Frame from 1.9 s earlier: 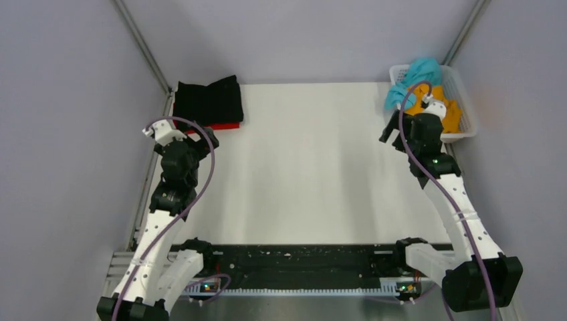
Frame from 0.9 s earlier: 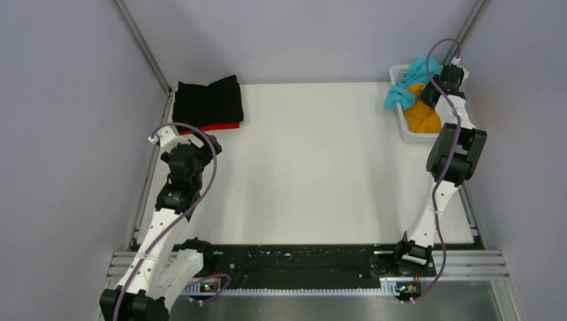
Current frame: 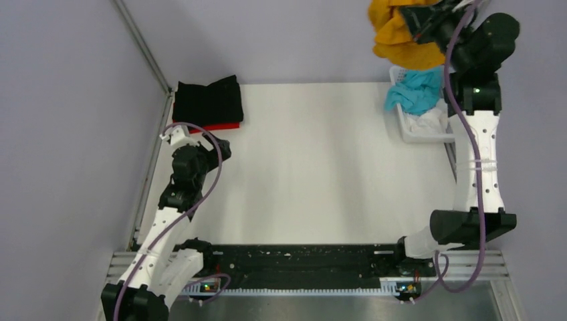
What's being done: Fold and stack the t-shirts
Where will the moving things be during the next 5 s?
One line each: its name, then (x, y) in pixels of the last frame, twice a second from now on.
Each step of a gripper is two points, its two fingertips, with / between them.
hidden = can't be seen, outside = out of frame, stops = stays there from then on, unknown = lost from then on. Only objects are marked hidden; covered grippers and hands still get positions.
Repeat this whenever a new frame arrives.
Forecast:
orange t-shirt: (408, 31) (298, 176) (300, 183) (300, 184) (300, 184) (300, 180) (297, 170) (288, 169) (280, 165) (308, 112) (314, 135)
robot's left gripper: (206, 154)/(227, 141) (205, 156)/(225, 142) (245, 175)/(267, 169) (313, 192)/(334, 203) (319, 221)/(337, 232) (314, 218)/(320, 220) (286, 207)/(286, 207) (245, 158)/(245, 158) (224, 139)/(224, 139) (179, 83)/(179, 83) (117, 74)/(117, 74)
robot's right gripper: (402, 6)/(403, 6) (346, 119)/(365, 122) (349, 136)/(372, 140) (345, 138)/(368, 145) (353, 142)/(376, 149) (354, 142)/(378, 149) (339, 147)/(359, 151) (338, 139)/(343, 140) (356, 130)/(356, 130) (421, 46)/(421, 46) (483, 45)/(484, 45)

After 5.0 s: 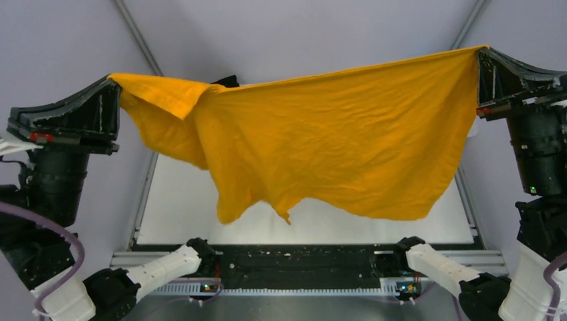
orange t-shirt: (315, 137) (302, 176) (302, 188) (302, 189) (303, 186) (305, 171) (304, 162) stops
robot's left gripper: (119, 72)/(119, 72) (227, 66)/(228, 66) (236, 105)/(258, 107) (233, 128)/(256, 125) (246, 139)/(267, 136) (256, 119)/(276, 115) (262, 117)/(282, 113) (252, 141)/(277, 140) (237, 219)/(263, 216) (239, 237)/(260, 232) (248, 237)/(260, 234)
robot's right gripper: (481, 45)/(482, 45) (394, 81)/(395, 81) (358, 115)/(382, 118) (354, 141)/(377, 146) (353, 146)/(376, 151) (357, 131)/(379, 138) (358, 125)/(380, 132) (365, 142)/(389, 151) (368, 153)/(390, 165) (376, 173)/(399, 188) (386, 181)/(407, 199)

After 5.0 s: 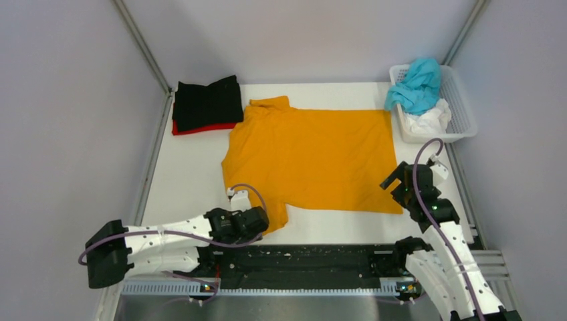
orange t-shirt: (304, 162) (304, 162) (304, 161) (304, 160) (308, 152) (308, 145) (308, 141) (308, 143) (308, 147) (312, 177) (315, 184)
robot's left gripper: (250, 236)/(259, 234) (257, 233)/(257, 233) (258, 227)/(258, 227) (258, 214)/(258, 214) (267, 174)/(267, 174) (255, 142)/(255, 142) (256, 129)/(258, 128) (250, 142)/(273, 135) (257, 169)/(277, 160) (259, 212)/(281, 204) (255, 208)/(277, 198)
robot's right gripper: (386, 182)/(407, 200) (385, 203)/(399, 221) (388, 201)/(392, 210) (390, 203)/(391, 203) (389, 177)/(389, 177) (387, 159)/(388, 159) (386, 149)/(388, 151) (363, 143)/(384, 156) (350, 155)/(371, 166) (362, 189)/(383, 204) (367, 192)/(387, 209)

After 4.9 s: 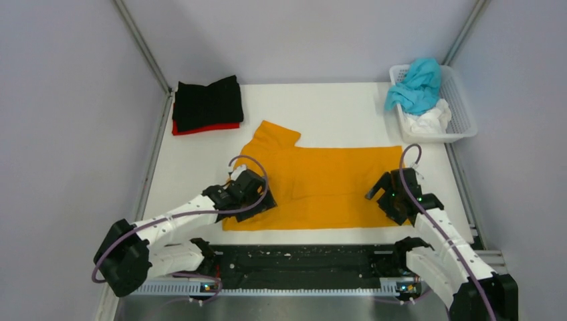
robot's left gripper: (253, 214)/(275, 204) (254, 182)/(276, 174) (256, 161)/(279, 155) (270, 189)/(293, 189) (255, 168)/(278, 165) (256, 123)/(278, 120) (258, 115)/(274, 114) (267, 122)/(267, 122) (254, 126)/(254, 126) (243, 125)/(243, 125) (249, 118)/(249, 118)
robot's right gripper: (367, 196)/(387, 214) (367, 176)/(387, 193) (370, 171)/(391, 188) (369, 173)/(390, 189) (368, 172)/(389, 187) (370, 160)/(392, 175) (368, 161)/(390, 174) (369, 161)/(391, 174) (371, 150)/(393, 162) (375, 132)/(395, 142) (377, 135)/(392, 141)

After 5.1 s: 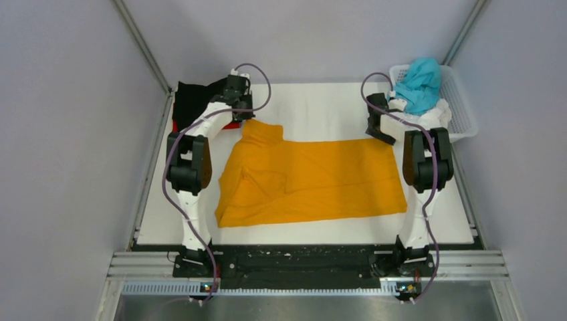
orange t-shirt: (308, 178) (308, 178) (309, 180) (310, 181) (313, 187) (314, 192) (314, 192) (314, 192) (317, 183) (318, 171) (314, 170)
robot's left gripper: (250, 116)/(250, 116) (252, 117)/(252, 117) (253, 118)/(253, 118) (256, 128)/(256, 128) (253, 163)/(253, 163) (247, 193)/(247, 193) (230, 216)/(252, 206) (247, 189)/(268, 179) (248, 171)/(267, 159) (291, 109)/(305, 97) (314, 101)/(323, 88)
robot's right gripper: (378, 136)/(392, 142) (383, 142)/(390, 146) (385, 145)/(386, 145) (386, 145)/(386, 146) (389, 155)/(389, 155) (390, 161)/(391, 161) (391, 172)/(410, 181) (358, 156)/(377, 163) (370, 160)/(387, 172) (338, 191)/(358, 195) (317, 248)/(337, 240)

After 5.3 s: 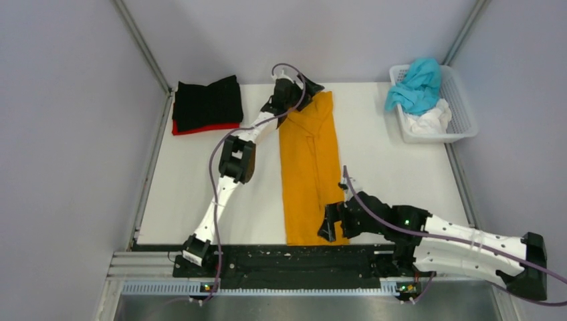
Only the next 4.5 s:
orange t-shirt: (312, 169) (312, 169) (312, 169) (312, 169) (311, 163) (310, 150) (309, 141) stops
robot's left gripper: (312, 99)/(323, 87) (307, 126)/(329, 123) (279, 235)/(301, 236) (292, 240)/(297, 239) (290, 236)/(290, 236) (289, 185)/(289, 185) (289, 152)/(289, 152) (285, 147)/(286, 147) (270, 147)/(292, 140) (273, 192)/(292, 187)
robot's right gripper: (318, 232)/(340, 225) (336, 227)/(361, 225) (339, 237)/(358, 236) (340, 243)/(352, 242) (343, 235)/(344, 235) (336, 183)/(337, 183) (335, 148)/(335, 148) (332, 145)/(333, 145) (318, 135)/(341, 138) (335, 170)/(356, 176)

